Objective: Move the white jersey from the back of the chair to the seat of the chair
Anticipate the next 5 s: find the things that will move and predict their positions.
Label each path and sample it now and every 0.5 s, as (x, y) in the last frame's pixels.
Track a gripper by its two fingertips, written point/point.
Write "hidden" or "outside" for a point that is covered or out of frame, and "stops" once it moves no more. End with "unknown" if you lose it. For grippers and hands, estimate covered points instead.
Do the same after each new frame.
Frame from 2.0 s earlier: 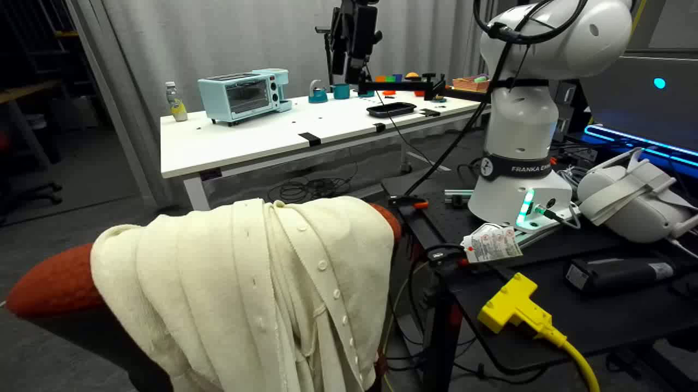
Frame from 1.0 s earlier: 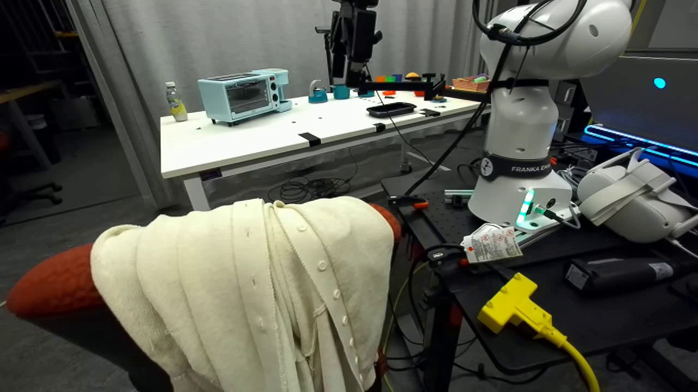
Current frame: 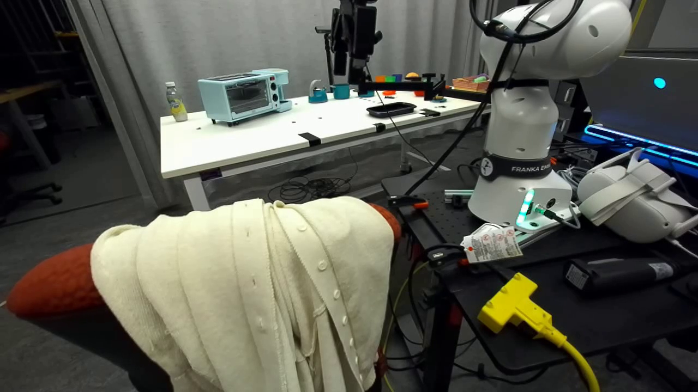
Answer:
gripper: (339, 74)/(353, 84) (347, 78)/(364, 87) (350, 79)/(367, 89) (350, 79)/(367, 89) (349, 82)/(368, 91) (348, 83)/(369, 92) (348, 83)/(370, 92) (347, 83)/(368, 92) (286, 102)/(300, 114) (282, 105)/(295, 118) (269, 110)/(288, 125)

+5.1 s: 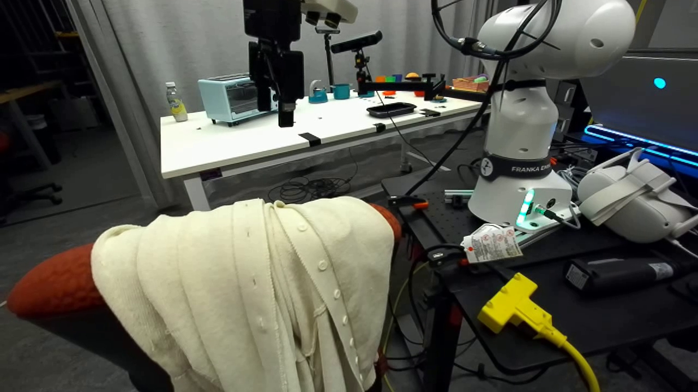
white jersey: (253, 292) (253, 292) (253, 292) (253, 292) (251, 292) (235, 291) (212, 283) (190, 246) (173, 203) (174, 176) (177, 155)
orange office chair: (224, 310) (224, 310) (224, 310) (224, 310) (223, 310) (218, 311) (213, 311) (210, 311) stops
gripper: (264, 111)/(285, 126) (237, 116)/(276, 132) (234, 162)/(280, 175) (238, 201)/(282, 213) (240, 217)/(273, 228) (234, 213)/(243, 217) (221, 184)/(223, 186) (194, 105)/(195, 105) (185, 36)/(185, 36) (198, 15)/(197, 15) (208, 13)/(207, 13)

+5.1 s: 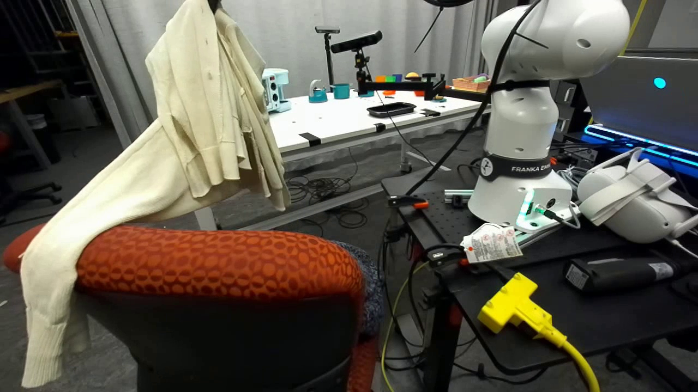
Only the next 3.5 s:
gripper: (209, 13)/(207, 13) (211, 14)/(209, 12) (210, 14)/(207, 12) (234, 25)/(229, 22) (270, 58)/(268, 57) (275, 73)/(279, 74) (265, 66)/(271, 68) (262, 64)/(268, 66)

